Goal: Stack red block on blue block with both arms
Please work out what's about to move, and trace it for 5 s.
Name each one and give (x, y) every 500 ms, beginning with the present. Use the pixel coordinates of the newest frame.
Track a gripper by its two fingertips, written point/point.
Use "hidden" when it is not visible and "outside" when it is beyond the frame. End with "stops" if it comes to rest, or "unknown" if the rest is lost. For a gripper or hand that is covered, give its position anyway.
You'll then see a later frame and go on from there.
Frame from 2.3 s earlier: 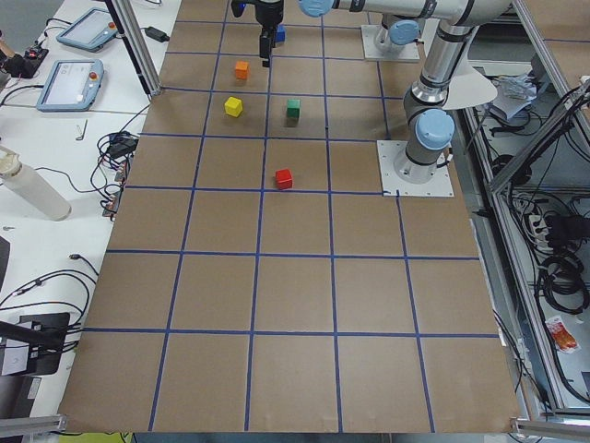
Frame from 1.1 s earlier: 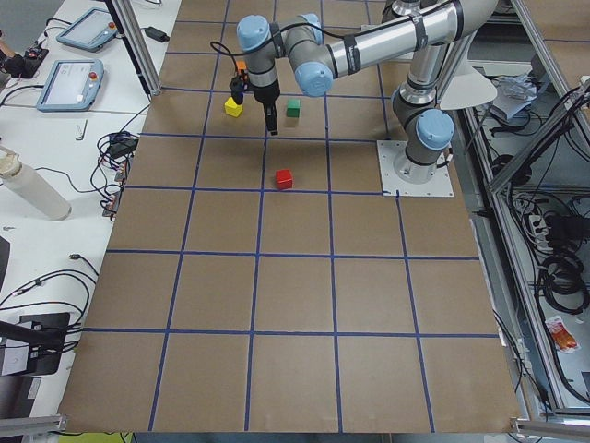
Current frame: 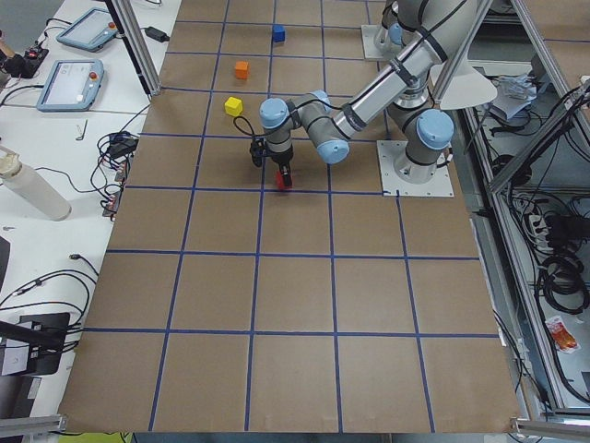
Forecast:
red block: (284, 179) (273, 158) (264, 137) (265, 109) (265, 85) stops
robot's left gripper: (288, 185)/(285, 166) (282, 181)/(281, 170) (263, 140)/(266, 129) (265, 100)/(267, 90) (266, 89)/(268, 80) (263, 90)/(265, 80) (261, 87)/(265, 72) (255, 89)/(262, 72) (273, 80)/(279, 63) (279, 77)/(282, 59) (279, 76)/(282, 58)
robot's right gripper: outside outside outside outside outside outside outside outside outside outside (267, 22)/(274, 10)

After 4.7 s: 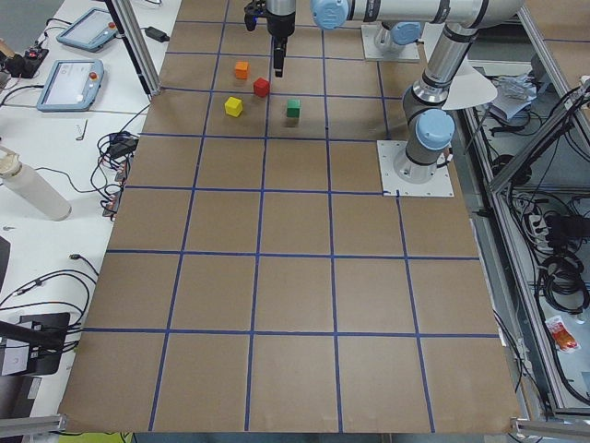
red block: (262, 88) (262, 88) (262, 88) (262, 88) (262, 88) (262, 88) (262, 88) (262, 88) (262, 80) (263, 68) hidden
robot's right gripper: (274, 6)/outside (264, 32)/(272, 21) (258, 53)/(270, 43) (257, 69)/(269, 59) (256, 80)/(268, 70) (257, 85)/(269, 75) (258, 89)/(270, 79) (260, 92)/(271, 82) (263, 92)/(270, 86) (263, 74)/(270, 67) (271, 44)/(275, 37)

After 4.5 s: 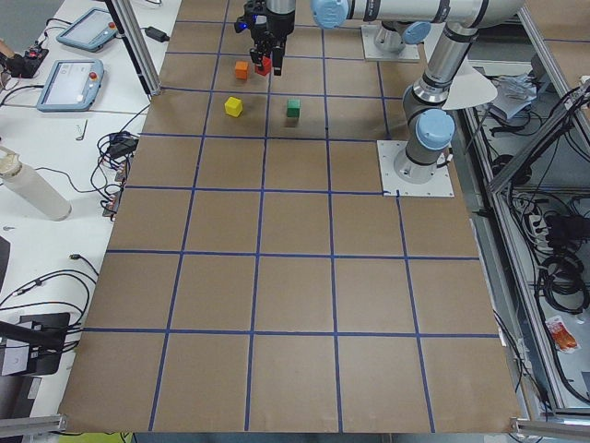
robot's right gripper: (264, 71)/(270, 65) (271, 41)/(276, 34) (277, 17)/(278, 10) (281, 12)/(279, 6) (279, 21)/(277, 14) (280, 23)/(278, 17) stops

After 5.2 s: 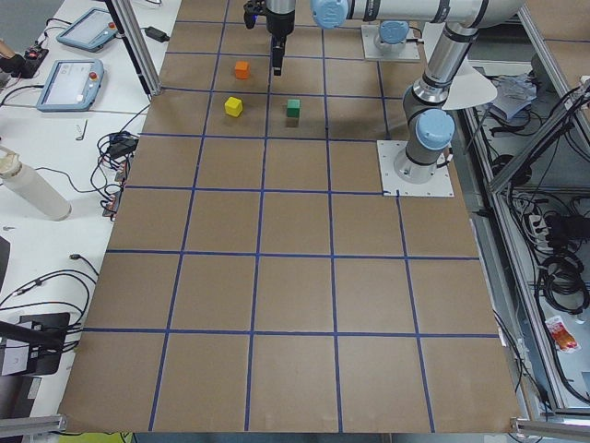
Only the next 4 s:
robot's right gripper: (282, 26)/(279, 19) (283, 22)/(279, 11) (287, 3)/outside outside (291, 0)/outside (290, 0)/outside outside outside outside

